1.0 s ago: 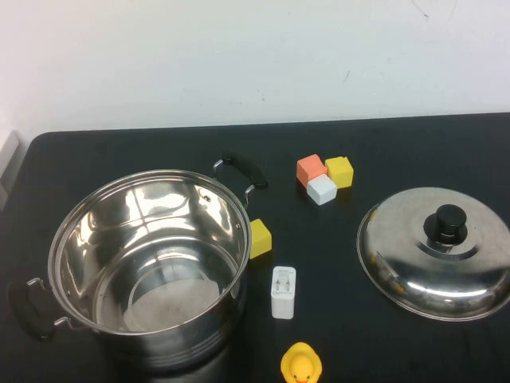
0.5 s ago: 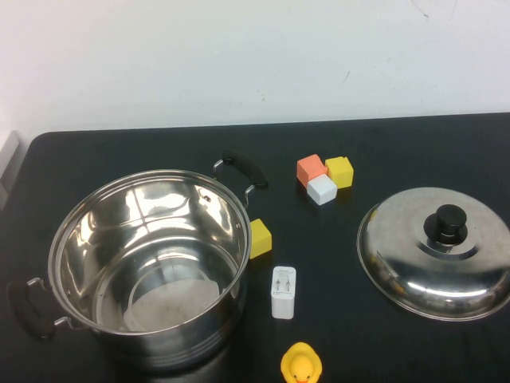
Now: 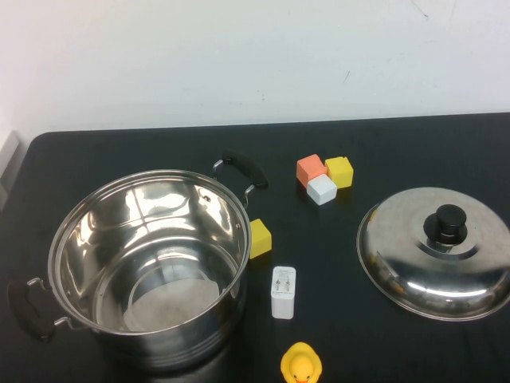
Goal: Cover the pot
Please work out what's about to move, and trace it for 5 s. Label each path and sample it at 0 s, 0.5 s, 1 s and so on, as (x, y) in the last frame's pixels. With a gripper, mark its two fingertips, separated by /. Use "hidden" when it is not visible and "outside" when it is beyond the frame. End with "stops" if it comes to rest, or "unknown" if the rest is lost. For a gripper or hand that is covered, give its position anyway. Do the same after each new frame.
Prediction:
steel pot lid with black knob: (437, 254) (437, 254) (437, 254) (437, 254) (437, 254) (437, 254) (420, 239) (376, 201) (315, 181) (189, 225) (142, 245)
robot's right gripper: outside outside outside outside (491, 148)/outside (428, 202)/(465, 189) (417, 227)/(448, 215) (450, 140)/(477, 129) (250, 136)/(274, 116) (96, 183)/(121, 160) (97, 204)/(121, 182)

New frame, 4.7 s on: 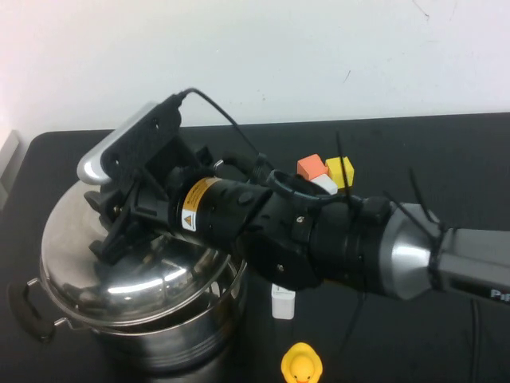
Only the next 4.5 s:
steel pot lid with black knob: (139, 243) (144, 246) (148, 247) stops
robot's right gripper: (94, 198)/(118, 176) (103, 204)/(127, 183) (108, 204)/(132, 183) (107, 205)/(133, 184) (112, 171)/(138, 147) (258, 154)/(258, 154) (417, 297)/(417, 297) outside outside outside

